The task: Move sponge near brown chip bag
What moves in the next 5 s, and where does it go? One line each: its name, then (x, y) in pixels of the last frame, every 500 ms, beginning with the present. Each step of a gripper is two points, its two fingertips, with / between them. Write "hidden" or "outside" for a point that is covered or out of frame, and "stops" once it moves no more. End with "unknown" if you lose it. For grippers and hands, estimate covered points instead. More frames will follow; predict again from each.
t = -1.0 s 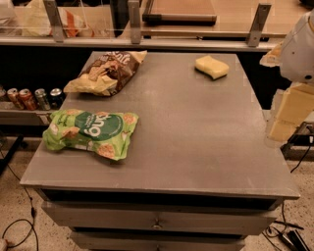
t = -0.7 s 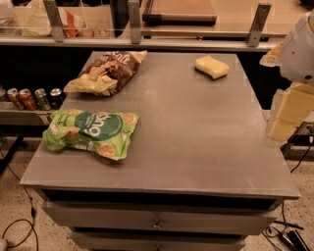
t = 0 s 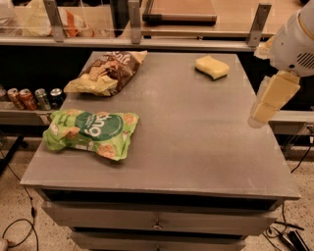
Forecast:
robot gripper: (255, 124)/(256, 53) (232, 105)/(248, 49) (222, 96)/(246, 48) (219, 93)/(245, 48) (213, 86)/(243, 48) (205, 81)/(238, 48) (198, 78)/(232, 50) (197, 78)/(229, 52) (196, 77)/(227, 54) (200, 76)/(224, 57) (204, 72)/(222, 57)

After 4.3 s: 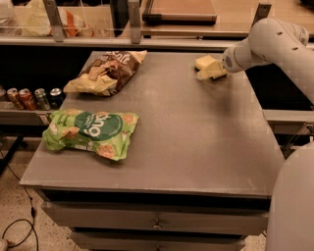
yellow sponge: (212, 67) (213, 65) (213, 63) (213, 60) (210, 56) (198, 57) (176, 62) (153, 68) (144, 66) (139, 62) (136, 58)
robot gripper: (199, 77)/(224, 57) (203, 73)/(222, 57) (207, 69)/(220, 58) (209, 65)/(218, 57) (206, 62)/(214, 52) (195, 64)/(203, 54) (176, 69)/(183, 58) (155, 76)/(161, 64) (146, 75)/(152, 63) (141, 71)/(146, 59) (138, 67)/(144, 55)

